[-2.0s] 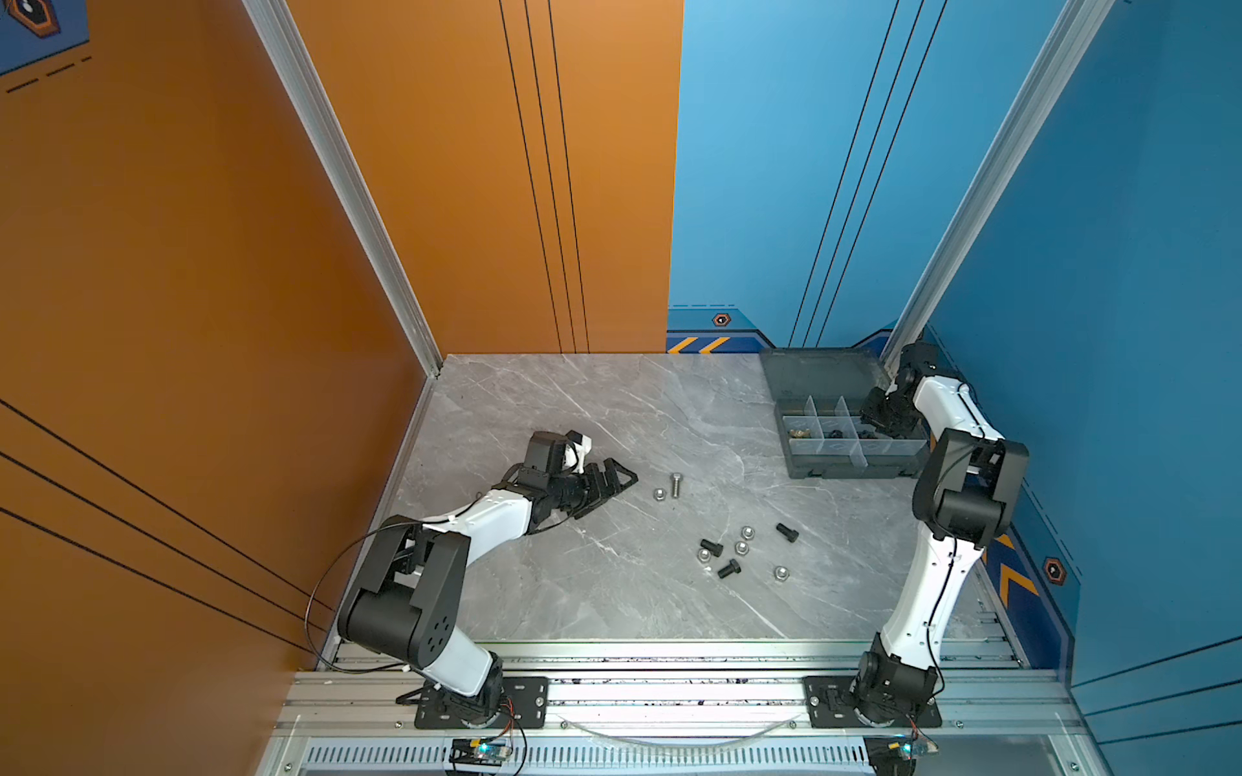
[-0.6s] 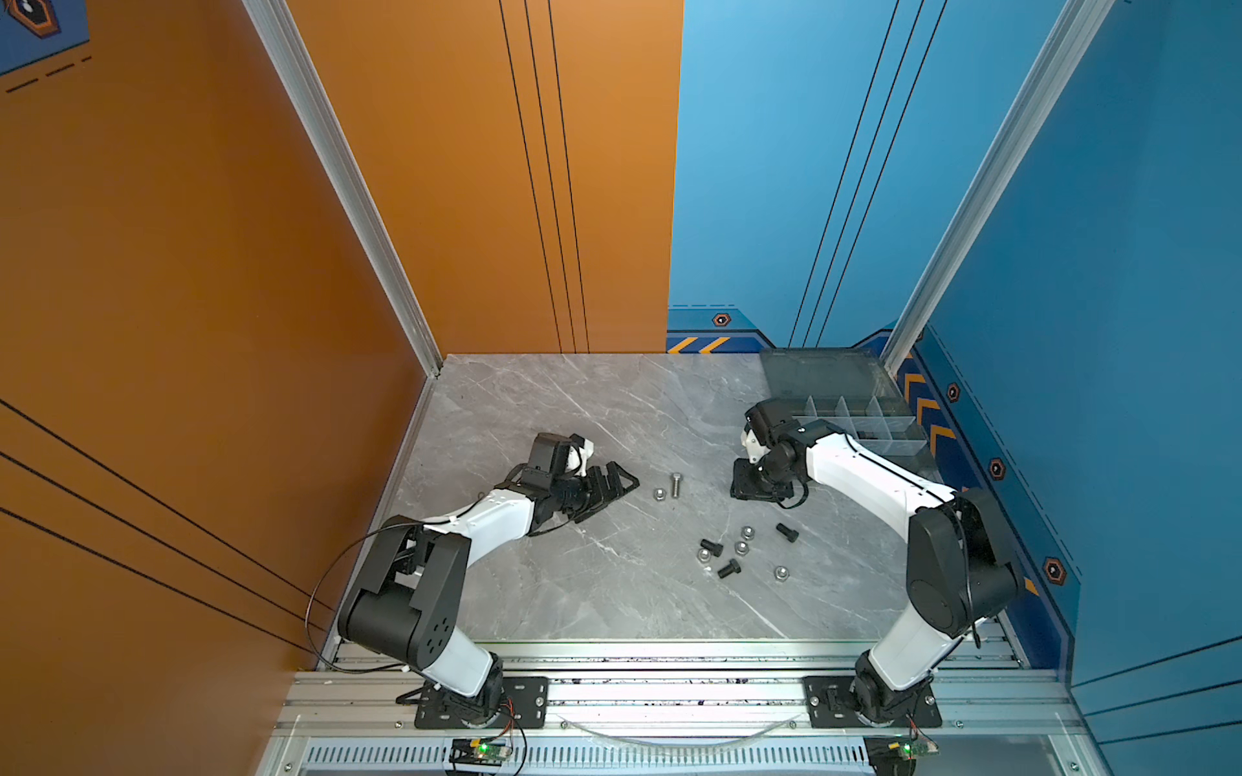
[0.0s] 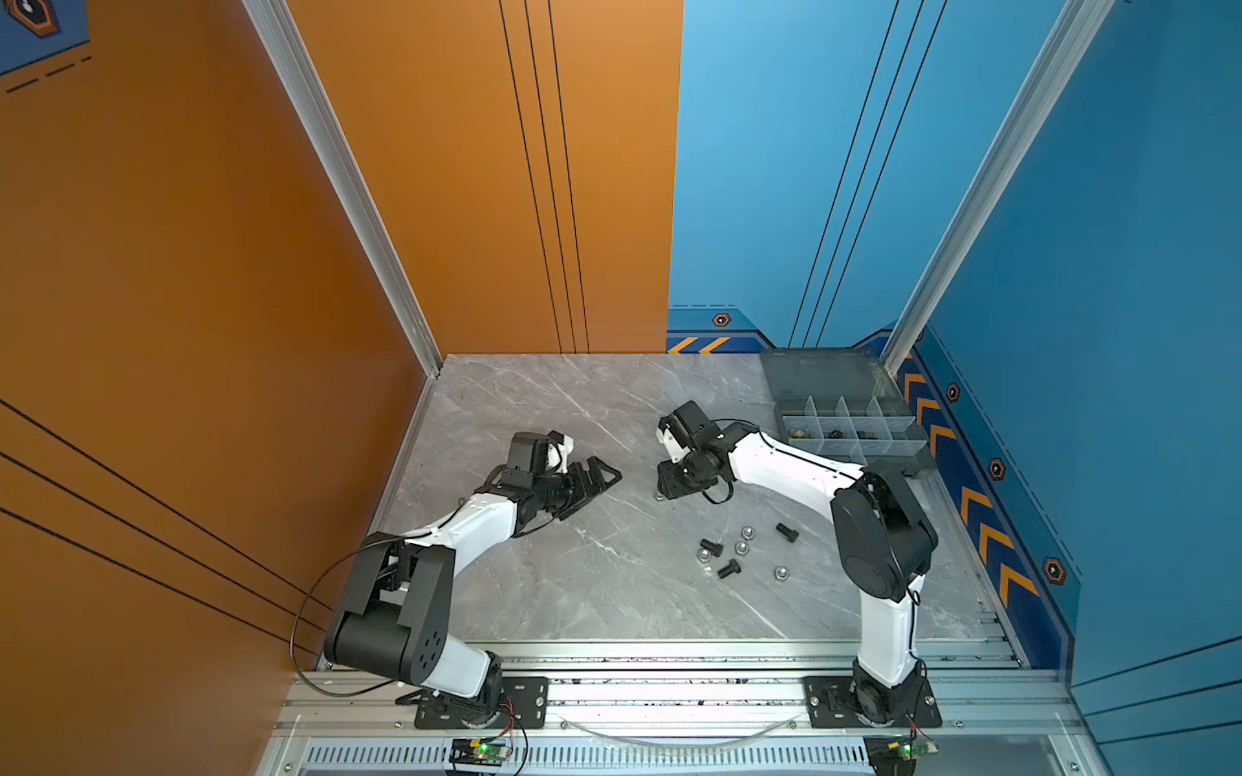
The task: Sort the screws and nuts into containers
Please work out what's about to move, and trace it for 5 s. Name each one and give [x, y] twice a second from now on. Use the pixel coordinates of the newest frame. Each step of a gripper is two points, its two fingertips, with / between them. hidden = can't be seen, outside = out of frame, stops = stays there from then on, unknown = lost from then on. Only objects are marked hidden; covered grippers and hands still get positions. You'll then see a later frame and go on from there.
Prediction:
robot's right gripper: [660, 489]/[677, 484] [646, 484]/[661, 477] [650, 493]/[664, 484] [649, 499]/[662, 490] [650, 500]/[662, 492] [652, 501]/[660, 495] [657, 499]/[665, 494] [720, 432]/[729, 431] [838, 416]/[847, 420] [868, 420]/[876, 426] [874, 419]/[882, 425]

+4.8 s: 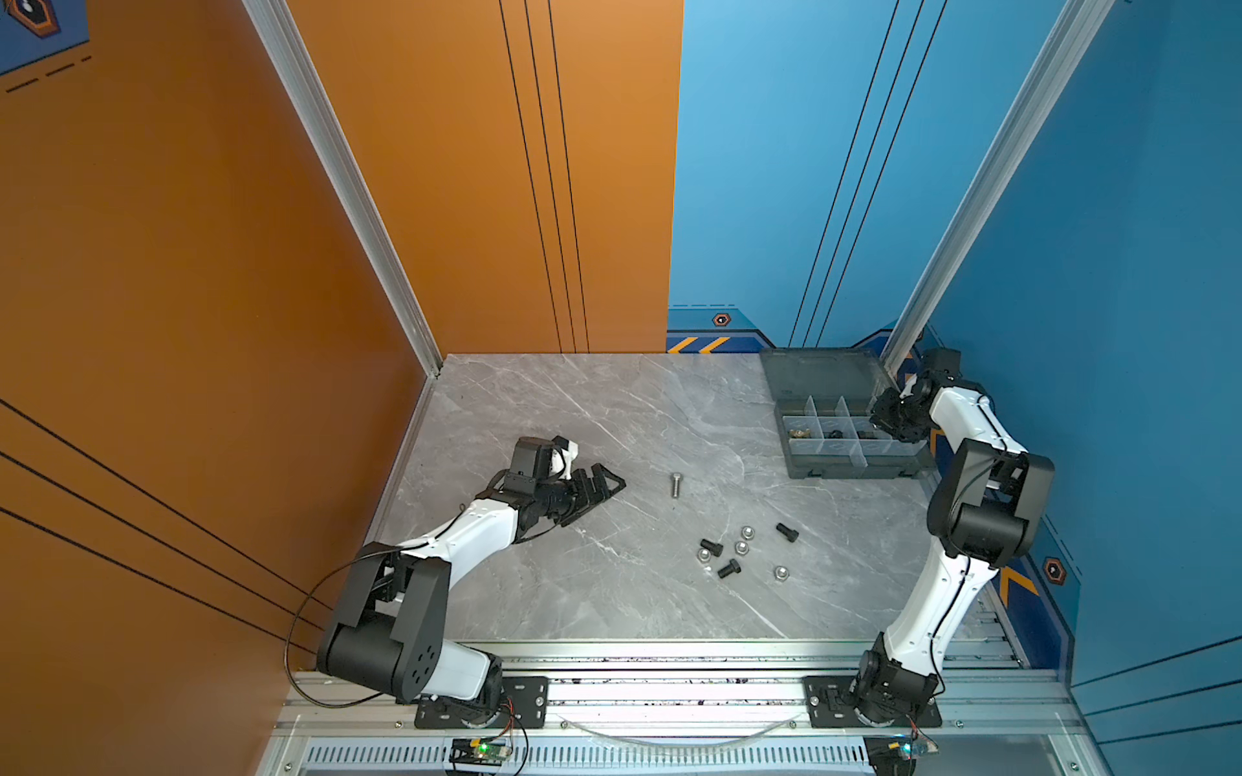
robot's left gripper: [595, 504]/[625, 485] [595, 504]/[625, 485] [595, 503]/[625, 483] [595, 502]/[625, 482] [601, 497]/[632, 478] [605, 494]/[634, 475] [608, 489]/[638, 469] [616, 482]/[646, 463] [631, 482]/[660, 461] [643, 471]/[672, 448] [656, 455]/[686, 432]
robot's right gripper: [873, 420]/[881, 426] [869, 427]/[877, 433] [869, 425]/[877, 431] [872, 425]/[880, 431] [872, 425]/[880, 431] [873, 424]/[880, 431] [882, 420]/[888, 427] [909, 411]/[916, 419] [912, 412]/[918, 419] [928, 407]/[935, 415] [932, 408]/[940, 416]

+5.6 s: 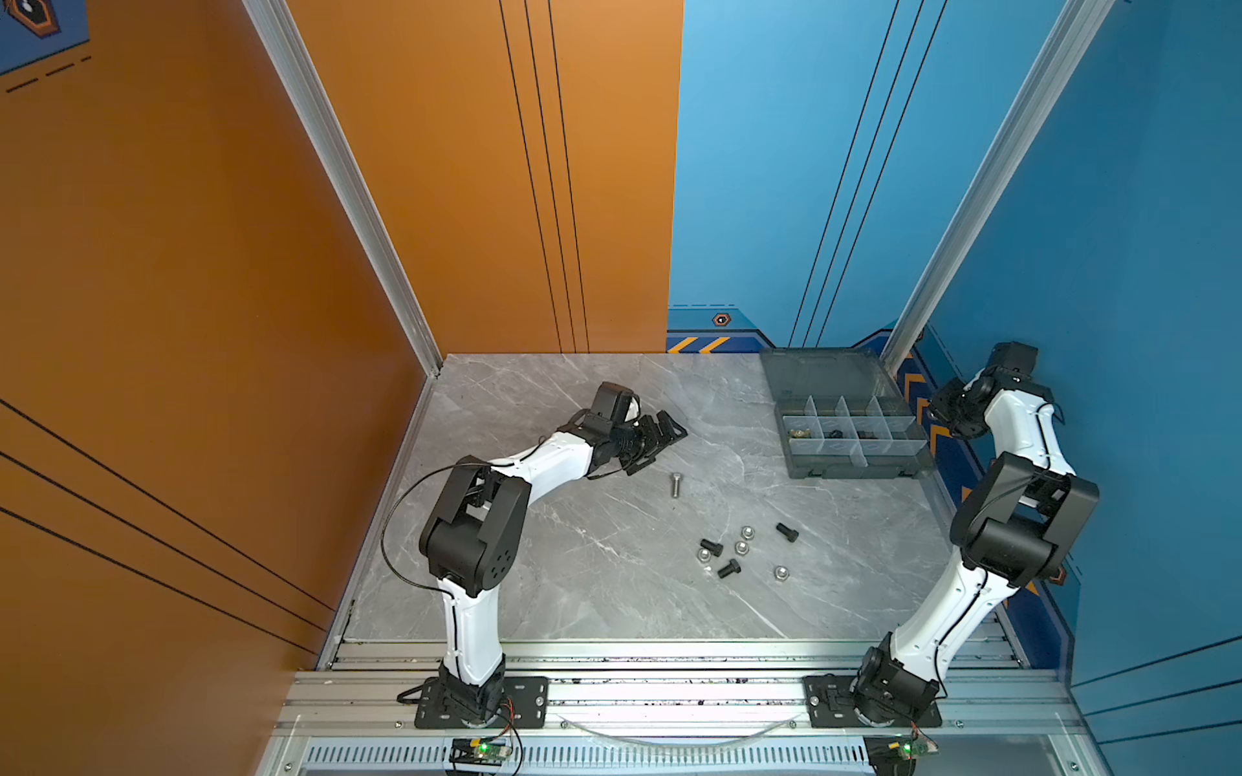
robot's left gripper: [656, 457]/[686, 433] [644, 461]/[678, 440] [642, 458]/[677, 438] [641, 456]/[676, 438] [640, 453]/[676, 435] [636, 451]/[671, 433] [634, 454]/[669, 435] [636, 452]/[670, 434] [636, 453]/[670, 437] [628, 462]/[663, 446] [627, 467]/[662, 450]
robot's right gripper: [932, 408]/[940, 415] [924, 414]/[931, 421] [921, 417]/[927, 424] [915, 419]/[922, 426] [912, 418]/[918, 424] [908, 419]/[914, 426] [899, 421]/[910, 431] [901, 408]/[915, 420] [820, 443]/[838, 451] [765, 517]/[785, 519] [746, 525]/[766, 527]

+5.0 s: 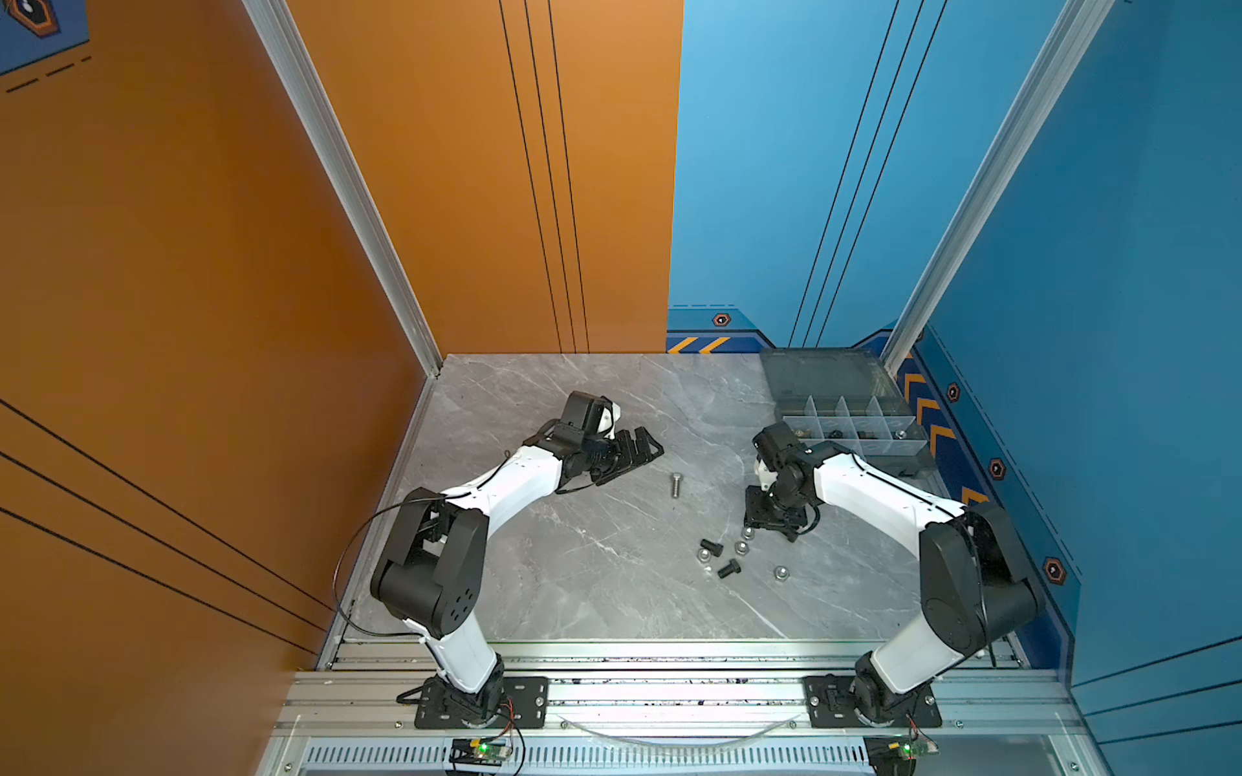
robot's right gripper: [746, 525]/[766, 527] [740, 530]/[760, 532] [738, 531]/[755, 533] [742, 532]/[753, 533] [752, 500]/[761, 502] [850, 426]/[859, 432] [895, 407]/[902, 414] [899, 417]/[905, 424] [909, 420]/[916, 427] stops

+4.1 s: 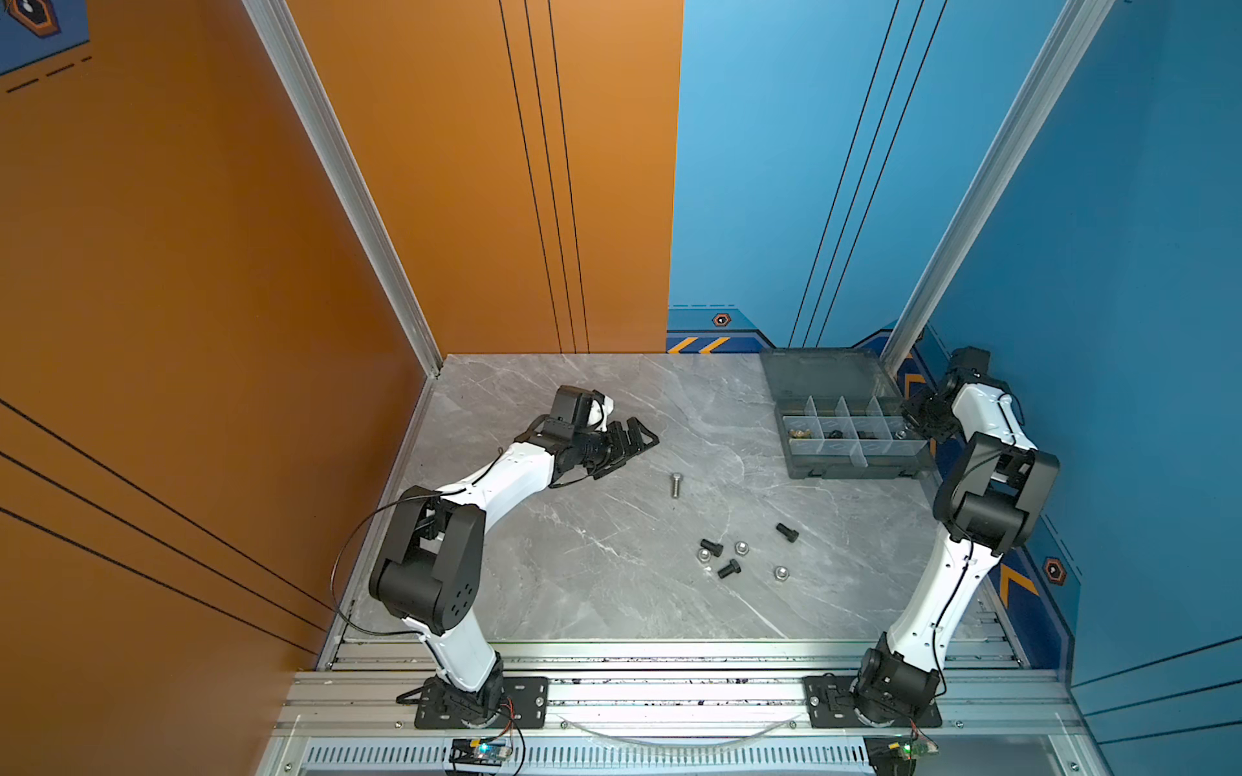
robot's right gripper: [908, 421]/[915, 428] [902, 424]/[913, 435] [909, 414]/[923, 428] [870, 414]/[888, 427] [801, 474]/[822, 482] [784, 510]/[805, 516] [772, 556]/[796, 559] [770, 573]/[794, 576] stops

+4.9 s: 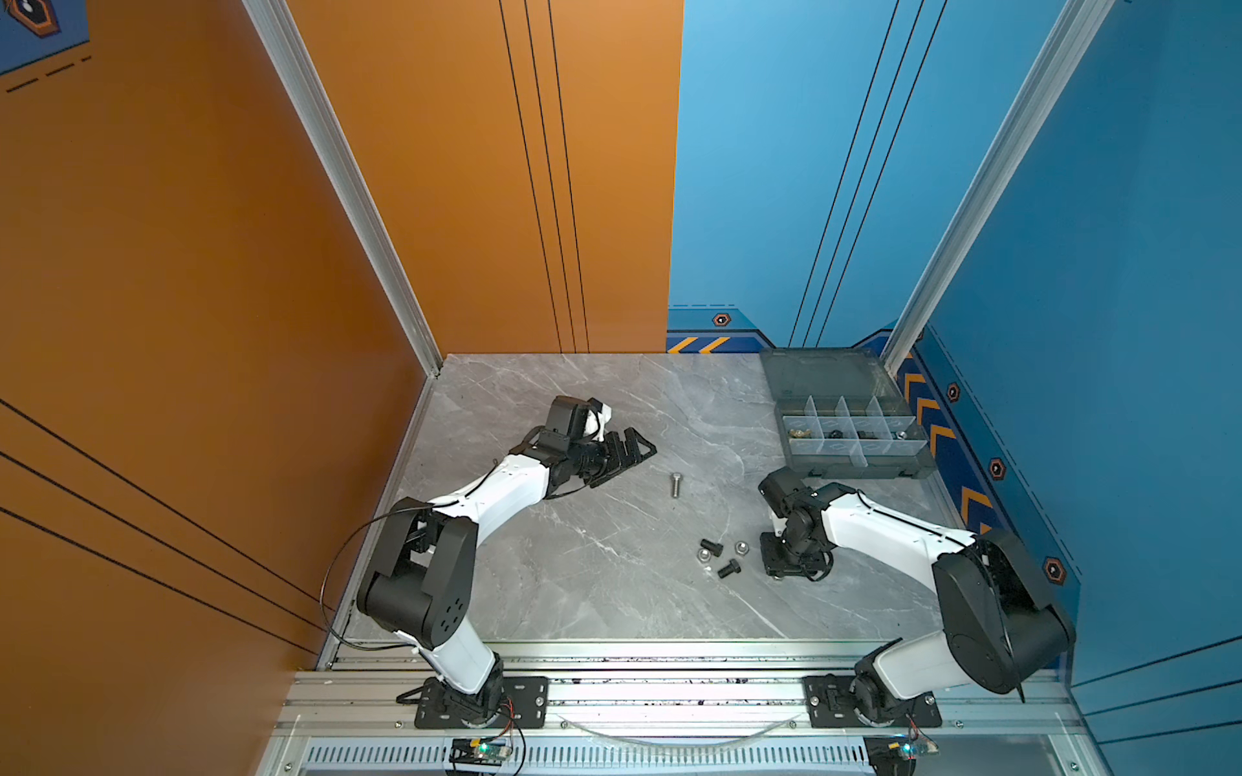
robot's right gripper: [768, 573]/[786, 573] [767, 576]/[783, 576] [769, 575]/[781, 575] [777, 509]/[787, 512] [869, 426]/[877, 433] [901, 410]/[909, 417] [908, 426]/[916, 434] [910, 428]/[917, 435] [905, 427]/[915, 437] [900, 425]/[912, 436] [859, 419]/[873, 429]

